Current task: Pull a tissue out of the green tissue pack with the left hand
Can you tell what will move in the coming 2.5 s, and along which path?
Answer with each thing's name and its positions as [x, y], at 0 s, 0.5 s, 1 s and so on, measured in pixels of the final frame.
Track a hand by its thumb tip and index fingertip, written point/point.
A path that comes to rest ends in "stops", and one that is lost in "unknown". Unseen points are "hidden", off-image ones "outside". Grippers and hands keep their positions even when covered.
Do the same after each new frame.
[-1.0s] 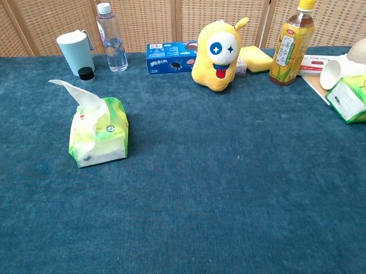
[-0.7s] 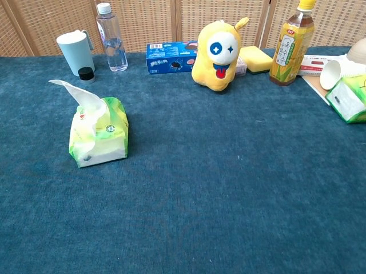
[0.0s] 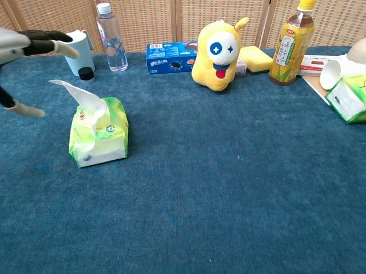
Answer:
white tissue: [88, 106] [88, 106] [78, 97] [54, 89] [42, 147] [35, 200]
left robot hand: [44, 114]/[77, 56] [83, 117]/[97, 92] [85, 89]/[73, 80] [58, 54]/[31, 46] outside outside

